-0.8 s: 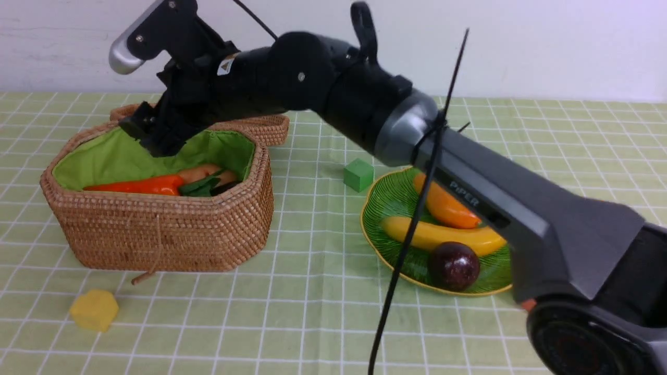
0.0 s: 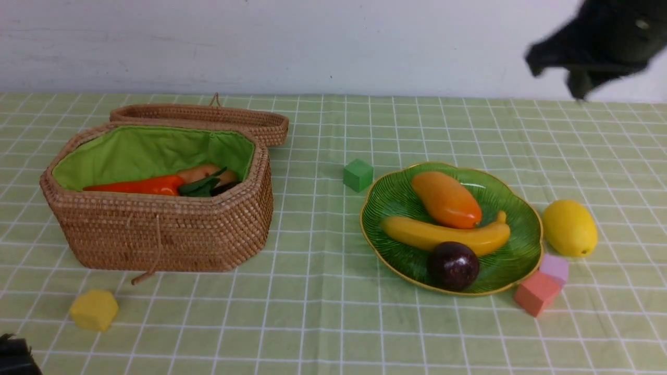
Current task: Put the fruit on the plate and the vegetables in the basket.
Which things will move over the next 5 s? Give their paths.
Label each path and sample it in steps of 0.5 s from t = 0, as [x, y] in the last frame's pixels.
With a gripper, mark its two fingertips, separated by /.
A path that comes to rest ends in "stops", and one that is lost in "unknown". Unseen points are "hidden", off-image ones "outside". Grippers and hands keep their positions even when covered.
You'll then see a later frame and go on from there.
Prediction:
yellow lemon: [570, 228] [570, 228] [571, 228] [574, 229] [573, 221] [564, 195] [506, 226] [504, 250] stops
robot's left gripper: [37, 364]/[39, 369] outside [36, 352]/[37, 358] [36, 352]/[37, 358] [36, 352]/[38, 359] [36, 351]/[38, 359] [36, 351]/[38, 360] [36, 351]/[38, 360] outside outside outside
robot's right gripper: [566, 88]/[567, 88] [580, 212]/[625, 217] [558, 220]/[603, 223] [549, 227]/[593, 230] [549, 228]/[590, 230] [533, 179]/[576, 184] [483, 215]/[529, 219] [504, 192]/[547, 195] [666, 185]/[666, 185] outside outside

